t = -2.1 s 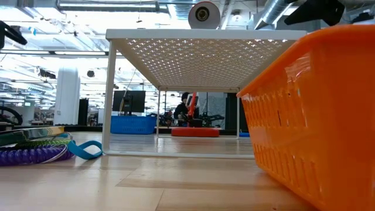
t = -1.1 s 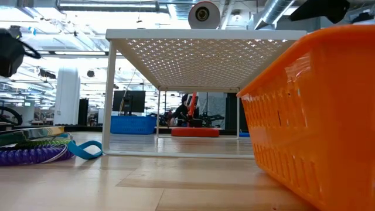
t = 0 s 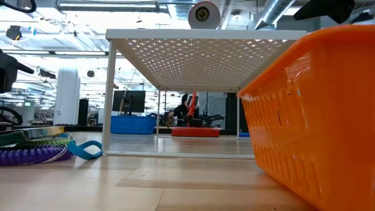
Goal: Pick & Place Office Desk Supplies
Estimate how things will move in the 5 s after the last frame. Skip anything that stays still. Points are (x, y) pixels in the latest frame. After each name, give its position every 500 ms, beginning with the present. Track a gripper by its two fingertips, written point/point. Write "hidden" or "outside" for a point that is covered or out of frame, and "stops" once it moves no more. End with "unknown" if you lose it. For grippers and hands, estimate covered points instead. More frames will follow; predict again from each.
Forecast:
robot's right gripper: outside/(295, 15) outside/(295, 16) outside/(295, 16) outside/(295, 16) outside/(294, 15) outside outside outside outside outside outside

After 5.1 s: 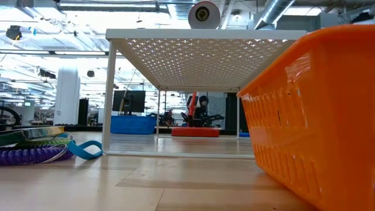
robot's right gripper: outside outside outside outside outside (284, 51)/(285, 52) (300, 85)/(302, 85) (314, 105)/(316, 104) (316, 111)/(318, 109) (313, 111)/(320, 104) (307, 112)/(315, 106)

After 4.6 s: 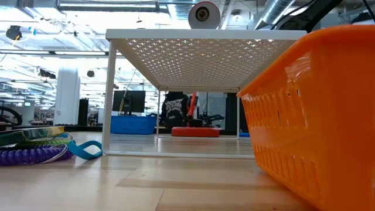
yellow and green Crayola box: (26, 135) (26, 135) (26, 135) (26, 135) (26, 135) (26, 135) (26, 135) (25, 134) (25, 133) (24, 132) (27, 117)
robot's left gripper: outside outside outside (88, 53)/(85, 44) (58, 109)/(47, 93) (38, 125)/(25, 98) (40, 137)/(29, 109) (37, 141)/(23, 108) (36, 150)/(22, 122) (31, 138)/(31, 137) (40, 105)/(40, 105)
robot's right gripper: (312, 111)/(320, 104) (307, 112)/(315, 106) (292, 102)/(300, 98) (273, 56)/(280, 61) (269, 46)/(275, 53) (272, 37)/(276, 47) (270, 32)/(274, 43) (271, 32)/(274, 42) (277, 25)/(279, 37) (277, 25)/(279, 37) (279, 14)/(279, 29)

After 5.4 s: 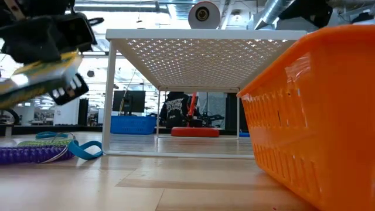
yellow and green Crayola box: (34, 80) hidden hidden hidden (226, 6) (234, 5) (247, 1) hidden hidden hidden hidden
robot's left gripper: (56, 59)/(56, 59) outside outside outside outside outside outside outside outside outside outside
robot's right gripper: outside/(279, 15) outside outside outside outside outside outside outside outside outside outside

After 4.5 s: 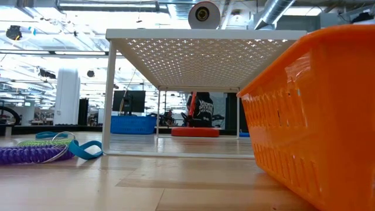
robot's right gripper: outside outside outside (287, 62)/(288, 62) (299, 82)/(300, 81) (324, 99)/(325, 98) (322, 108)/(323, 107) (320, 108)/(324, 105) (313, 109)/(324, 101) (314, 108)/(324, 102) (324, 107)/(326, 106)

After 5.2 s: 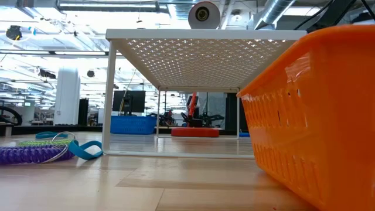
robot's right gripper: (328, 107)/(329, 107) (332, 111)/(332, 111) (325, 114)/(325, 114) (334, 112)/(334, 112) (327, 115)/(327, 115) (296, 98)/(296, 98) (270, 50)/(271, 51) (276, 66)/(284, 70) (269, 88)/(280, 92) (252, 107)/(261, 111) (247, 122)/(257, 123)

